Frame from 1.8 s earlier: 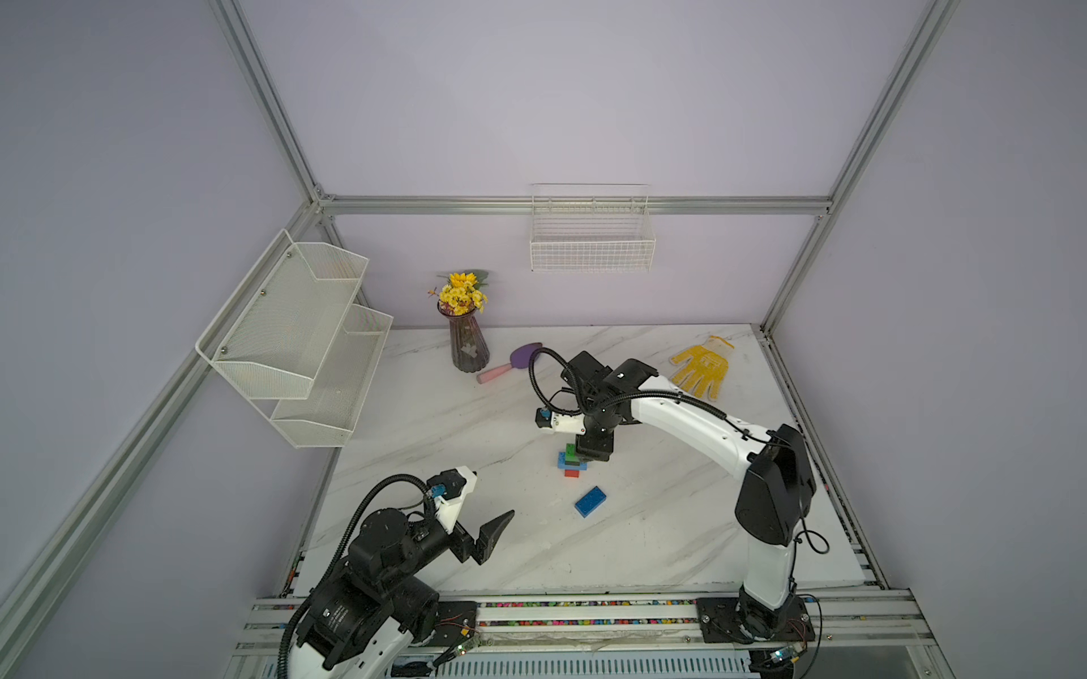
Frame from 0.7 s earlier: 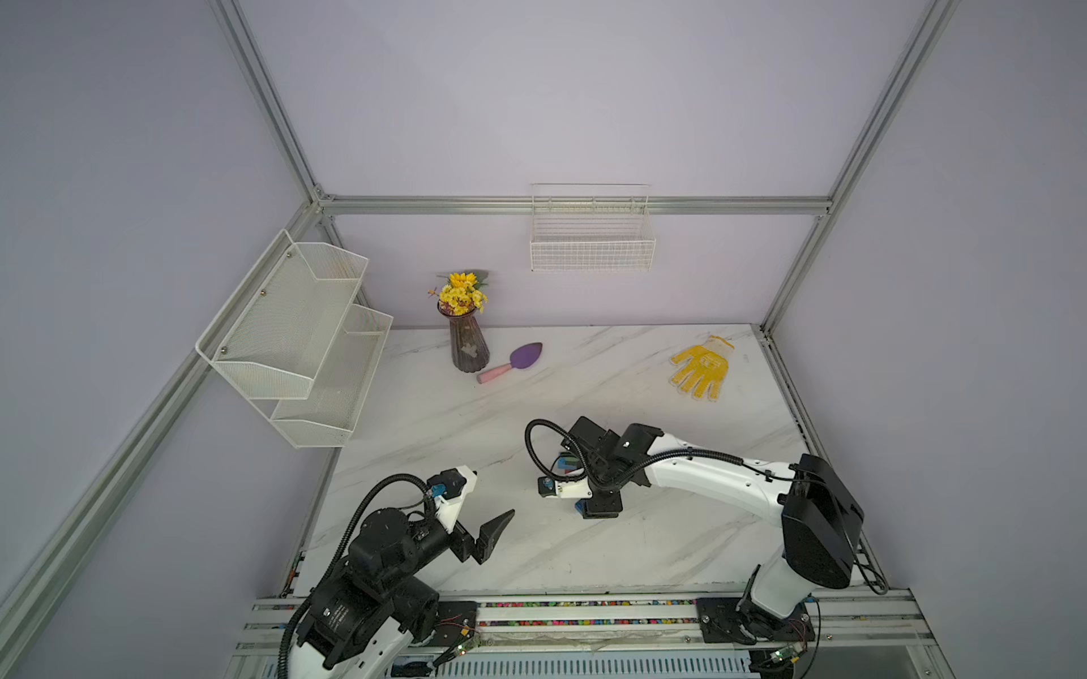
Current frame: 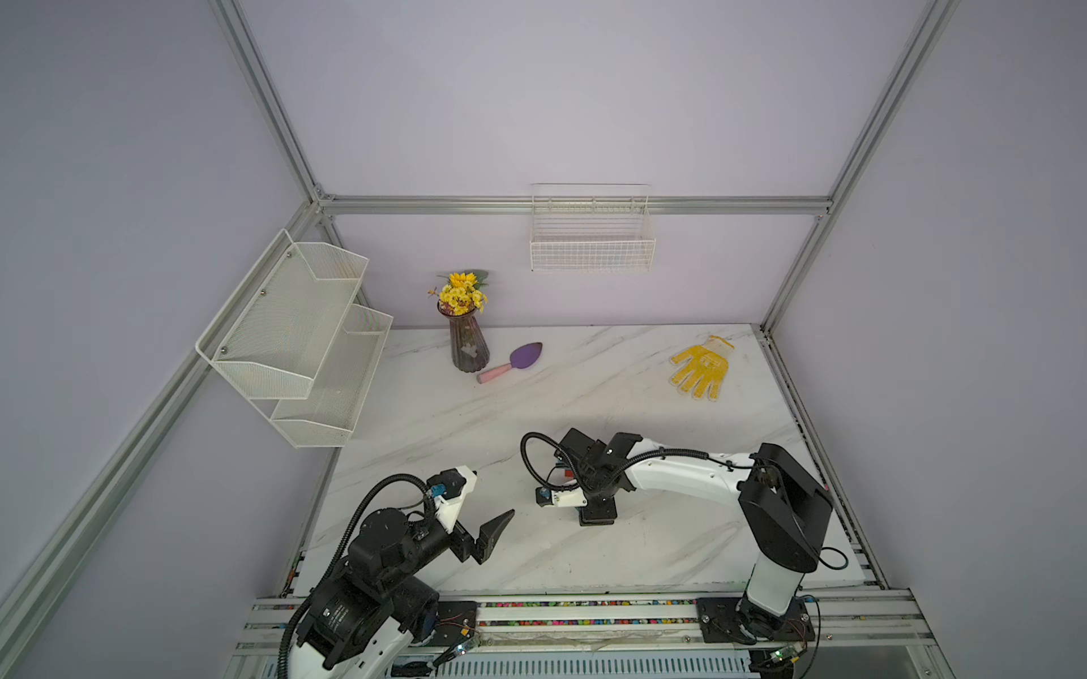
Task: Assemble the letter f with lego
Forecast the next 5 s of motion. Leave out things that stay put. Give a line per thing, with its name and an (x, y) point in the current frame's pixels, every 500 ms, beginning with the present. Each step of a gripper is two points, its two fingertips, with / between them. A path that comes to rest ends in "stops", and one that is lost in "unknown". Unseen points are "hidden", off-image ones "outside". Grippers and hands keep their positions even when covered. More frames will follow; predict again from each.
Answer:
robot's right gripper: (587, 524)/(583, 496) (587, 523)/(583, 498) (586, 518)/(584, 502) (588, 519)/(585, 499) (591, 519)/(589, 498) (591, 512)/(589, 497) (577, 452)/(577, 437) stops

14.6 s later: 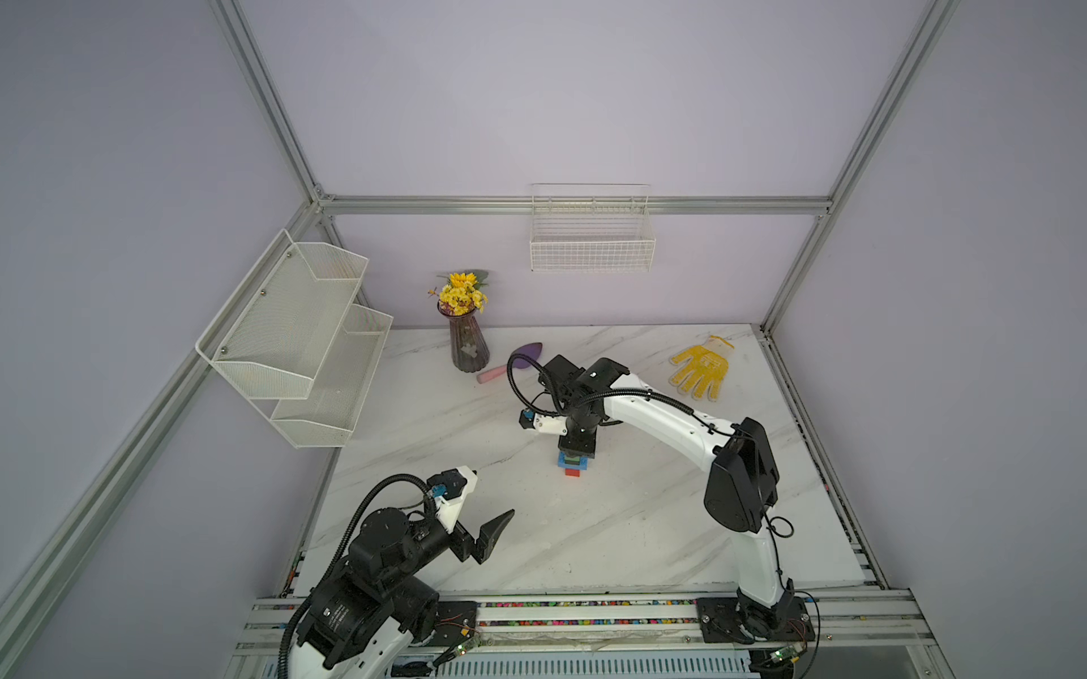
long dark blue lego brick: (579, 450) (580, 449) (582, 448) (583, 448) (583, 448) (583, 448) (583, 448) (583, 448) (581, 437) (576, 415) (572, 401)
red, blue, black and green lego stack: (572, 462) (574, 462) (574, 462) (574, 462) (574, 462) (574, 462) (574, 462) (574, 462) (573, 454) (566, 435) (562, 422)
robot's left gripper: (476, 474)/(513, 511) (476, 474)/(513, 511) (477, 475)/(513, 510) (501, 448)/(534, 485) (533, 434)/(559, 474) (530, 441)/(555, 483) (528, 449)/(553, 489) (525, 448)/(551, 486) (519, 437)/(545, 473) (533, 400)/(551, 433) (553, 381)/(559, 413)
robot's right gripper: (571, 458)/(573, 445) (577, 470)/(582, 442) (589, 446)/(601, 407) (598, 439)/(615, 401) (597, 459)/(608, 427) (589, 458)/(596, 429) (586, 462)/(593, 435) (583, 460)/(587, 441) (582, 448)/(585, 435) (577, 416)/(579, 402) (575, 413)/(577, 400)

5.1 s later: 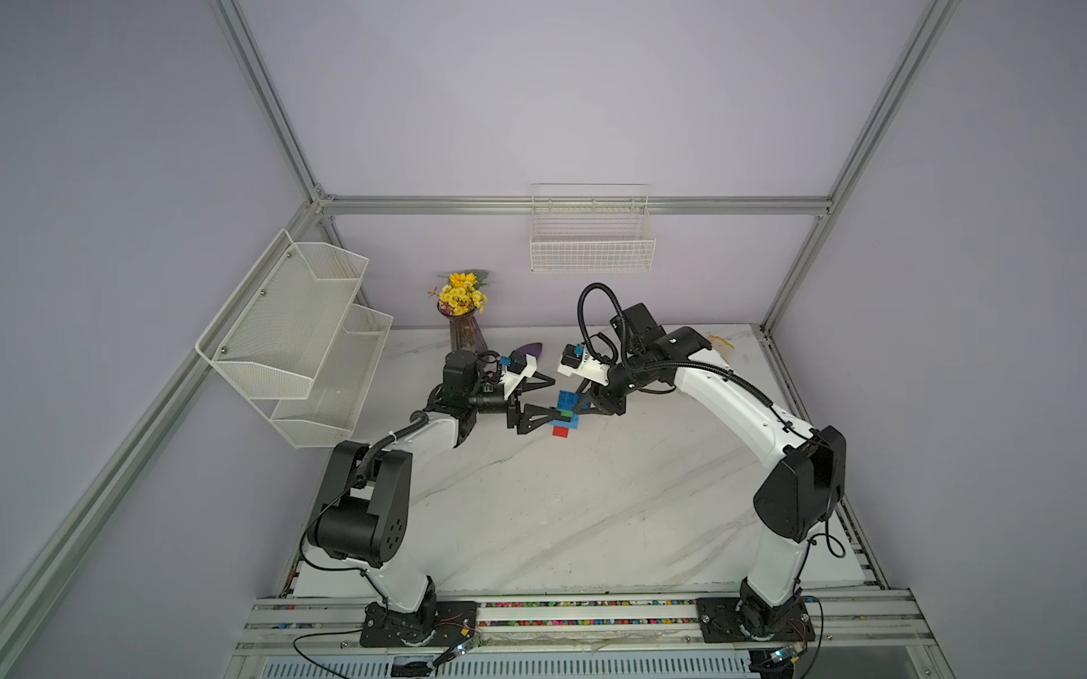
robot's left gripper: (554, 381)/(559, 413) (555, 390)/(558, 418) (556, 393)/(559, 417) (558, 396)/(560, 416) stops
robot's right gripper: (575, 410)/(577, 398) (577, 404)/(579, 391) (578, 402)/(580, 388) (580, 401)/(582, 388) (580, 403)/(581, 389) (580, 403)/(582, 389) (580, 403)/(581, 389) (580, 403)/(582, 389) (578, 414)/(583, 379) (578, 407)/(586, 370) (585, 398)/(599, 358)

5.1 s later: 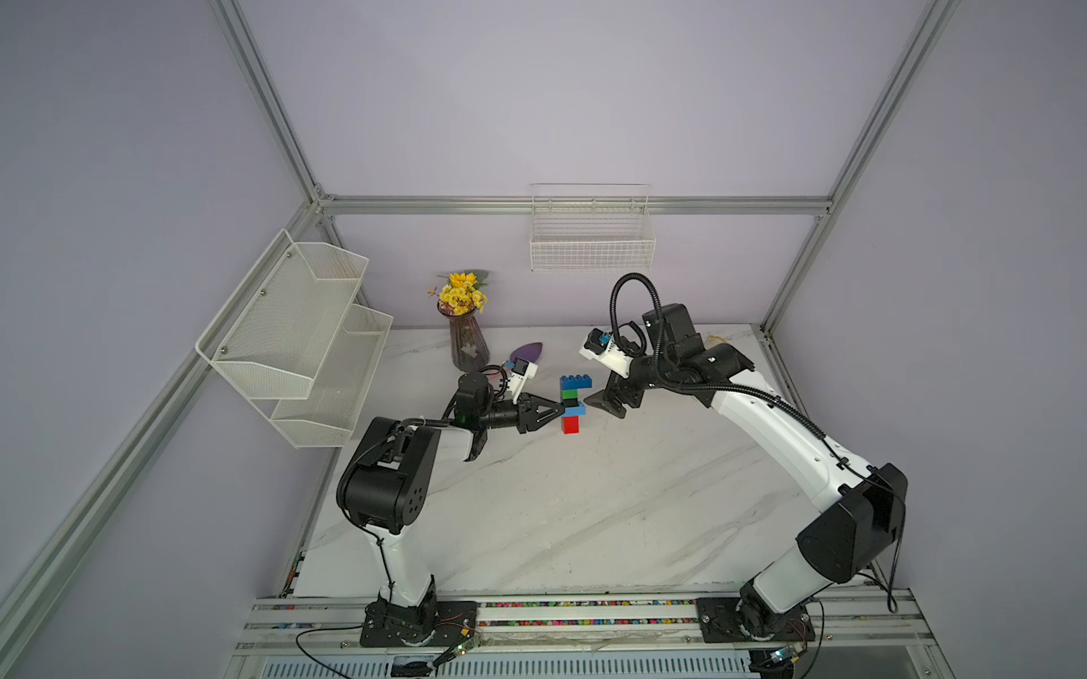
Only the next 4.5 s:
long dark blue lego brick: (576, 382) (581, 392) (581, 404) (579, 412) (576, 423) stops
red, blue, black and green lego stack: (571, 411) (576, 418) (574, 428) (571, 436) (571, 446) stops
robot's left gripper: (560, 405)/(563, 409) (565, 415)/(570, 415) (564, 425)/(570, 422) (561, 434)/(567, 431) (558, 435)/(568, 432) (537, 437)/(554, 436) (443, 411)/(486, 412) (400, 436)/(445, 428) (404, 418)/(448, 410) (405, 420)/(448, 414)
robot's right gripper: (586, 401)/(600, 361) (590, 409)/(605, 370) (591, 412)/(607, 374) (589, 408)/(607, 372) (588, 408)/(607, 372) (590, 413)/(608, 379) (648, 410)/(679, 395) (674, 422)/(709, 419) (673, 414)/(707, 410) (673, 413)/(707, 409)

